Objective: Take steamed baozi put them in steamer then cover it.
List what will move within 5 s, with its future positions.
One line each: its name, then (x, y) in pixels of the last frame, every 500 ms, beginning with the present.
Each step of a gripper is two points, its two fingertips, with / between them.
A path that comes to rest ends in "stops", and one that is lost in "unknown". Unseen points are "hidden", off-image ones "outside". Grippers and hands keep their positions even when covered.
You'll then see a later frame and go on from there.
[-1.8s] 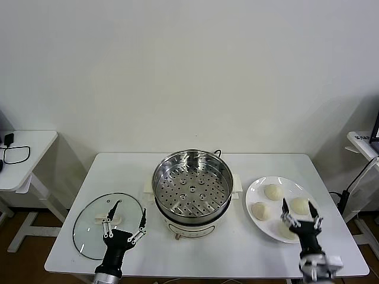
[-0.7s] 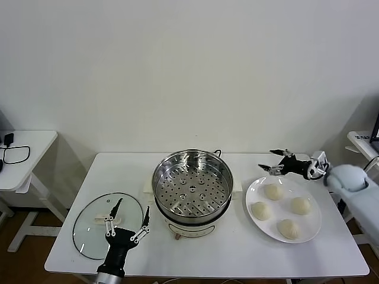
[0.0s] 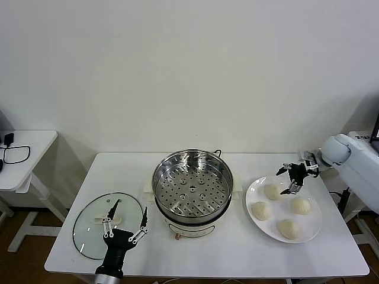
white baozi: (274, 192) (274, 192) (272, 187) (270, 182) (261, 172) (224, 147) (198, 162) (190, 173) stops
robot's left gripper: (118, 200)/(147, 207) (117, 200)/(146, 207) (114, 199)/(143, 206) (112, 199)/(141, 205) (114, 198)/(143, 204) (113, 198)/(143, 204) (112, 197)/(141, 203) stops
robot's right gripper: (280, 176)/(284, 195) (279, 181)/(285, 200) (274, 182)/(280, 201) (272, 184)/(277, 199) (257, 162)/(266, 176) (215, 145)/(231, 154) (190, 163)/(208, 166) (183, 172)/(200, 174) (182, 170)/(204, 172) (211, 147)/(230, 162) (258, 171)/(269, 191)

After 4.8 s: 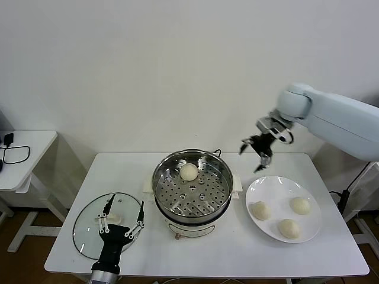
white baozi: (261, 211) (261, 211) (261, 211) (261, 211) (258, 197) (253, 174) (217, 167) (181, 180) (173, 188) (169, 191) (170, 191)
robot's right gripper: (246, 157)/(259, 176) (263, 188)/(271, 208) (262, 198)/(269, 218) (261, 202)/(268, 221) (263, 201)/(269, 216) (256, 168)/(264, 182) (210, 158)/(218, 173) (179, 173)/(186, 188) (171, 180)/(178, 196) (169, 177)/(177, 198) (208, 156)/(219, 176)

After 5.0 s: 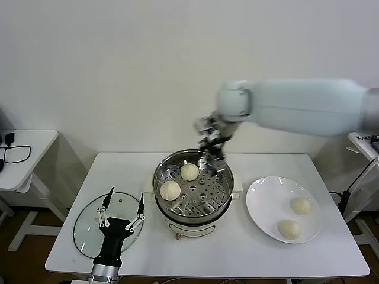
white baozi: (289, 228) (289, 228) (289, 228) (289, 228) (289, 228) (290, 229) (269, 195) (234, 176) (209, 182) (198, 198) (193, 205)
robot's right gripper: (208, 156)/(219, 176) (274, 175)/(288, 196) (287, 208)/(302, 229) (285, 214)/(299, 235) (285, 218)/(300, 238) (287, 222)/(298, 238) (273, 196)/(285, 210) (224, 164)/(241, 173) (196, 186)/(214, 187) (187, 202)/(204, 199) (186, 208)/(206, 202)

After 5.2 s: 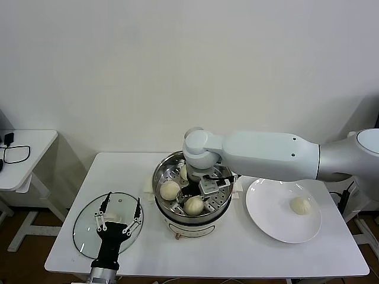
white baozi: (300, 206) (300, 206) (300, 206) (300, 206) (300, 206) (300, 206) (296, 197) (273, 176) (234, 166) (214, 176) (211, 182)
robot's left gripper: (109, 192)/(139, 198) (106, 191)/(136, 197) (104, 189)/(135, 195) (103, 190)/(134, 195) (103, 191)/(133, 196) (104, 191)/(134, 196) (105, 191)/(135, 196) (106, 189)/(137, 194) (107, 188)/(138, 193) (104, 188)/(135, 193) (102, 188)/(133, 193)
robot's right gripper: (184, 207)/(207, 201) (187, 183)/(211, 184) (252, 148)/(267, 167) (297, 177)/(307, 197) (302, 193)/(310, 213) (300, 196)/(307, 215) (299, 196)/(305, 211) (275, 164)/(282, 178) (229, 158)/(237, 172) (212, 170)/(220, 184) (210, 176)/(219, 191)

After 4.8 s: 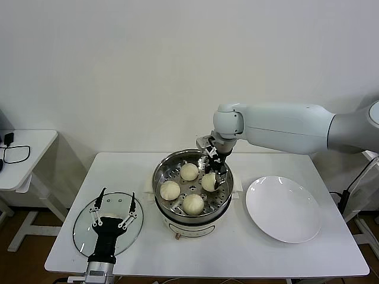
robot's left gripper: (103, 188)/(134, 193) (101, 188)/(131, 193) (96, 188)/(127, 192) (91, 187)/(121, 193) (89, 194)/(115, 202) (91, 209)/(106, 221) (97, 213)/(106, 224) (101, 209)/(108, 220) (104, 203)/(109, 214) (106, 200)/(110, 211) (107, 205)/(109, 209)
robot's right gripper: (209, 174)/(218, 189) (208, 175)/(219, 193) (199, 166)/(209, 187) (192, 108)/(182, 132) (257, 107)/(233, 116) (290, 147)/(265, 148) (292, 164)/(268, 163) (292, 171)/(268, 170) stops

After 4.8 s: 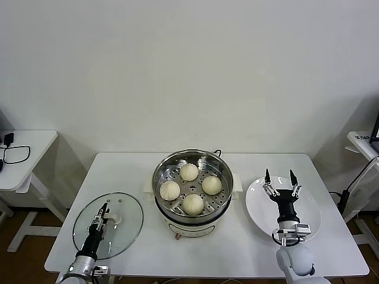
glass lid with white handle: (108, 226) (107, 227) (88, 201) (104, 180) (146, 173) (178, 177) (190, 181) (193, 183) stops
robot's left gripper: (106, 202)/(109, 209) (107, 207)/(108, 209) (88, 188)/(89, 190) (88, 152)/(90, 154) (142, 147)/(144, 150) (180, 152)/(181, 154) (193, 155)/(193, 157) (196, 157)/(196, 159) (197, 159)/(197, 161) (196, 160)/(196, 162) (195, 156)/(195, 165)

